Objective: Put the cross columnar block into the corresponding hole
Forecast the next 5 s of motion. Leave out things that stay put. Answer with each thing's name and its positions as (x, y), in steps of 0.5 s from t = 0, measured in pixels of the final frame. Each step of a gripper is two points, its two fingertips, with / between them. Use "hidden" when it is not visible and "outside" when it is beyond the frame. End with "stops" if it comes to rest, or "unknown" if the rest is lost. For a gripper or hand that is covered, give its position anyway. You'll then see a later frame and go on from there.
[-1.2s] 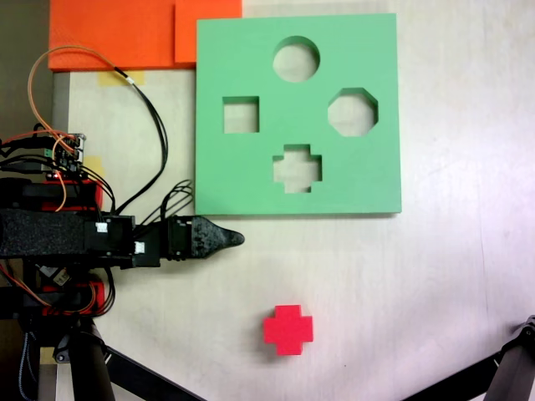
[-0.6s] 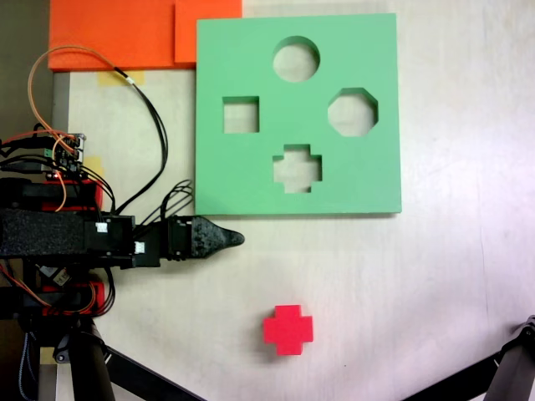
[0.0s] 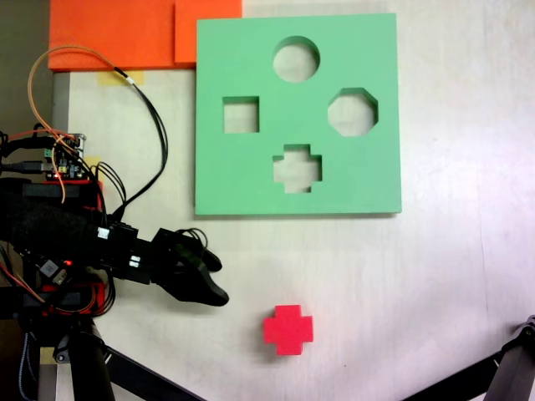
red cross-shaped block: (288, 330) (288, 330) (288, 330) (288, 330) (288, 330) (289, 330) (290, 331) (288, 332) (277, 303) (280, 255) (287, 204)
black robot gripper: (227, 300)/(221, 267) (212, 305)/(213, 264) (205, 315)/(212, 264) (232, 339)/(240, 279) (259, 364)/(267, 295) (282, 381)/(289, 308) (285, 366)/(290, 308) (283, 355)/(289, 309) (272, 327)/(278, 277) (276, 278)/(280, 228) (284, 227)/(285, 179)

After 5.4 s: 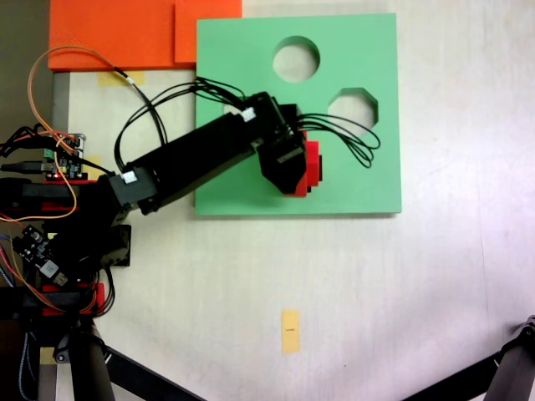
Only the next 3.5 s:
black robot gripper: (290, 186)/(289, 139) (291, 194)/(290, 139) (291, 202)/(290, 139) (280, 210)/(270, 134) (261, 228)/(239, 170) (255, 256)/(237, 241) (245, 250)/(239, 246) (244, 246)/(241, 245)

